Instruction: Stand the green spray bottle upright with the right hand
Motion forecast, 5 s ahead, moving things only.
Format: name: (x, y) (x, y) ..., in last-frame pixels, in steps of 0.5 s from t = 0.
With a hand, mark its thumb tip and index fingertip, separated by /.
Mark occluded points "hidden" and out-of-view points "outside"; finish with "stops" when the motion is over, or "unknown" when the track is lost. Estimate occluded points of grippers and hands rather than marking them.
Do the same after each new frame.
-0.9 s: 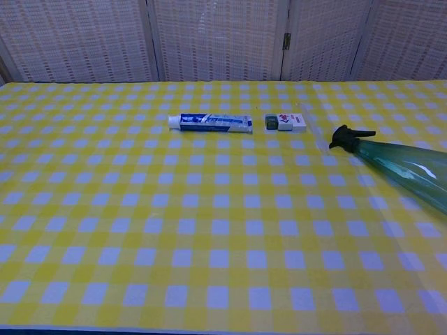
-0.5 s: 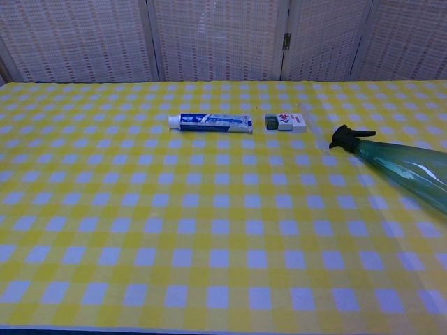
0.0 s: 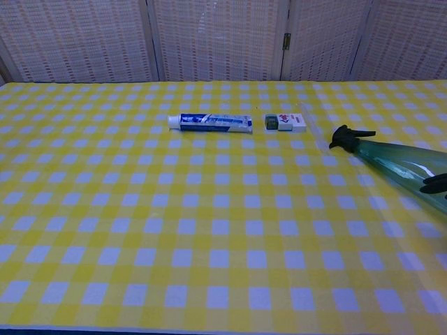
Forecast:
green spray bottle: (413, 170) (418, 156) (418, 157) (418, 157) (418, 157) (418, 156) (419, 159) (408, 141) (389, 97) (384, 115) (391, 127)
right robot hand: (446, 198)/(420, 190) outside outside outside (430, 142)/(409, 95) (413, 159)/(393, 115) (398, 166)/(385, 138) (370, 129)/(366, 100) (375, 65)/(385, 27) (376, 89)/(389, 45) (388, 108)/(401, 61)

